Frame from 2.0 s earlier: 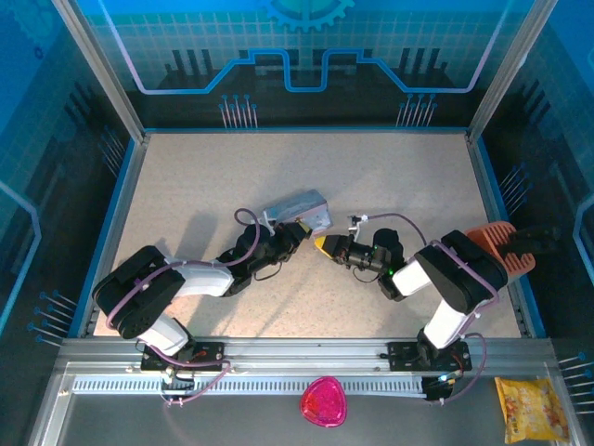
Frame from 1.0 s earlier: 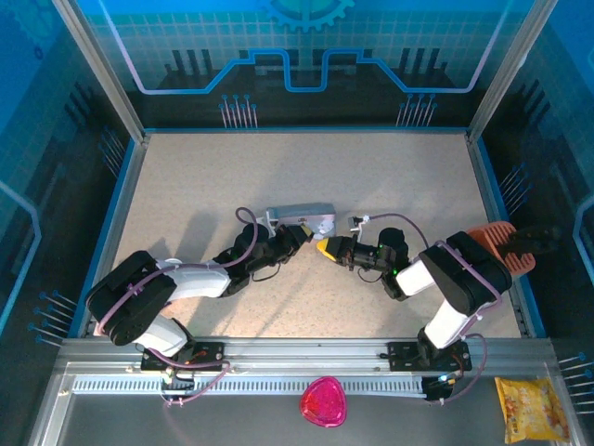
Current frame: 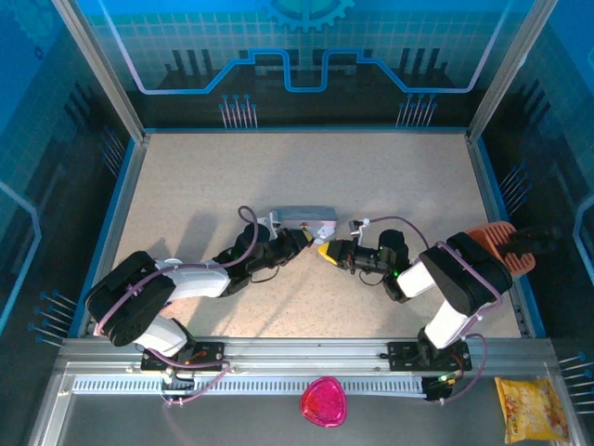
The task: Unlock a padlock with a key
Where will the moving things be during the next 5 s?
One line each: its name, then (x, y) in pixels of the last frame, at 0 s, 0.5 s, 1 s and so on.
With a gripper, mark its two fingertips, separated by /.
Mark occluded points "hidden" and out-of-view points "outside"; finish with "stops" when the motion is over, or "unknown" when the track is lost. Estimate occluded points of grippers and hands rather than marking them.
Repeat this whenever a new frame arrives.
robot's right gripper: (320, 247)/(320, 247) (322, 246)/(322, 247) (322, 246)/(322, 247) (324, 245)/(325, 245) (326, 241)/(326, 241) (327, 239)/(327, 240) stops

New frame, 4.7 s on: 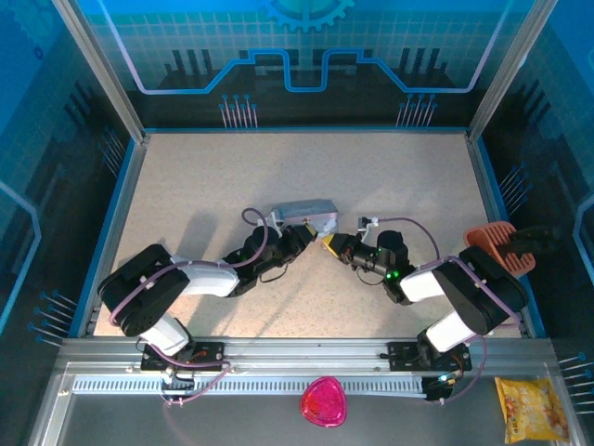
light blue tin box: (306, 220) (307, 218) (309, 216) (310, 217) (312, 221) (314, 225) (316, 229) (319, 232) (321, 235) stops
small padlock: (314, 232) (315, 230) (317, 227) (318, 228) (319, 233) (320, 237) (320, 248) (320, 259) stops
small key: (321, 238) (323, 235) (324, 232) (326, 234) (327, 239) (329, 244) (327, 255) (326, 265) stops
robot's left gripper: (314, 232)/(316, 231) (316, 228)/(317, 227) (318, 227)/(319, 225) (319, 223)/(320, 221) (317, 225)/(318, 224) (320, 237)/(321, 236) (317, 240)/(318, 239) (320, 259)/(322, 258) (321, 268)/(326, 264) (322, 269)/(328, 266) (323, 264)/(325, 262)
robot's right gripper: (325, 238)/(325, 239) (326, 235)/(326, 235) (327, 233)/(327, 233) (328, 228)/(328, 228) (327, 230)/(327, 230) (331, 244)/(331, 245) (328, 247)/(328, 247) (330, 267)/(330, 267) (329, 272)/(330, 273) stops

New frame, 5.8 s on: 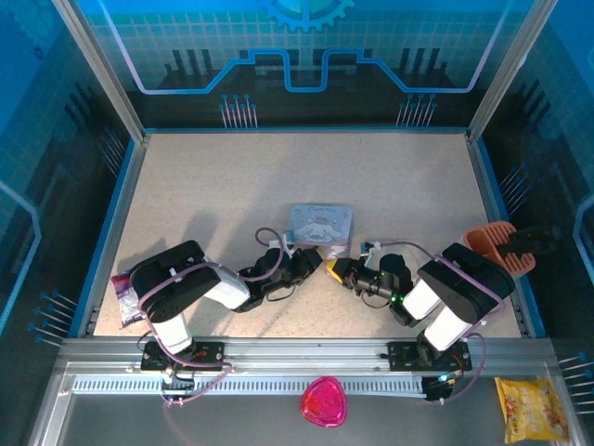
small padlock: (322, 256) (324, 254) (325, 246) (326, 239) (329, 236) (334, 240) (336, 241) (335, 237) (333, 232) stops
small key: (326, 262) (329, 257) (329, 251) (329, 244) (331, 242) (338, 244) (342, 243) (341, 237) (340, 231) (340, 229) (339, 226)
robot's left gripper: (324, 257)/(325, 255) (325, 255)/(327, 253) (324, 251)/(326, 249) (327, 241)/(328, 239) (331, 236)/(332, 234) (338, 244)/(339, 242) (339, 245)/(340, 244) (335, 239)/(336, 237) (336, 235)/(337, 232) stops
robot's right gripper: (329, 263)/(330, 264) (333, 254)/(334, 255) (332, 253)/(332, 254) (333, 244)/(333, 244) (333, 239)/(333, 240) (347, 242)/(347, 242) (347, 242)/(347, 242) (344, 233)/(344, 233) (345, 227)/(345, 227) (344, 224)/(344, 224) (345, 221)/(345, 221)

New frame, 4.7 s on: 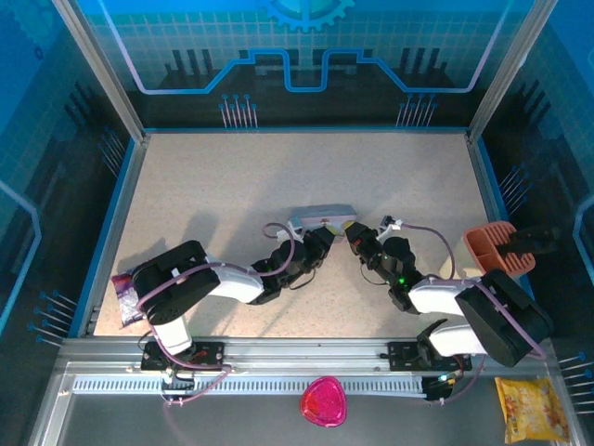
small padlock: (334, 230) (333, 229) (331, 233) (329, 238) (329, 242) (329, 244) (330, 246) stops
small key: (341, 228) (339, 226) (337, 232) (335, 238) (334, 243) (334, 246) (333, 250) (333, 253) stops
robot's left gripper: (336, 233)/(337, 231) (336, 231)/(337, 229) (334, 232)/(335, 230) (334, 241)/(335, 239) (334, 245)/(335, 243) (332, 249)/(334, 247) (334, 250)/(335, 249) stops
robot's right gripper: (346, 224)/(346, 224) (345, 220)/(345, 221) (343, 222)/(343, 223) (336, 238)/(337, 240) (336, 243)/(336, 244) (335, 245)/(336, 247) (337, 249)/(339, 254) (335, 256)/(337, 259) stops

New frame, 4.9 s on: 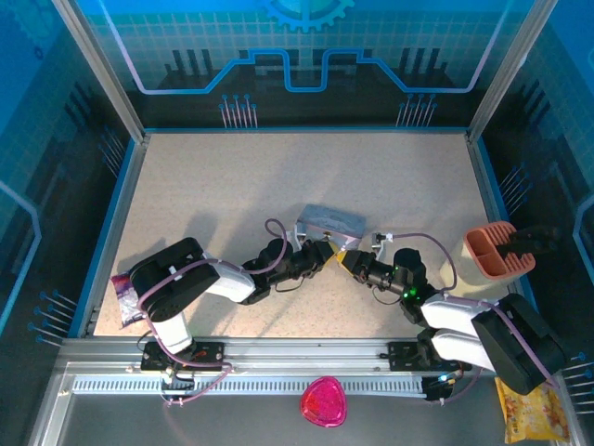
small padlock: (334, 247) (334, 246) (333, 245) (331, 248) (325, 253) (321, 255) (319, 255) (319, 255) (319, 253) (321, 251) (322, 249)
robot's left gripper: (338, 249)/(339, 248) (338, 249)/(339, 247) (338, 248)/(339, 246) (337, 251)/(338, 249) (326, 257)/(328, 255) (322, 259)/(323, 257) (321, 259)/(323, 257) (320, 261)/(322, 259) (322, 259)/(324, 257) (324, 262)/(326, 261) (303, 257)/(313, 249)
robot's right gripper: (339, 255)/(340, 257) (339, 255)/(340, 256) (338, 251)/(338, 252) (338, 253)/(339, 257) (341, 257)/(348, 256) (325, 280)/(332, 271) (323, 272)/(331, 264) (323, 269)/(329, 262) (324, 265)/(325, 264) (325, 271)/(325, 270) (336, 268)/(337, 267)

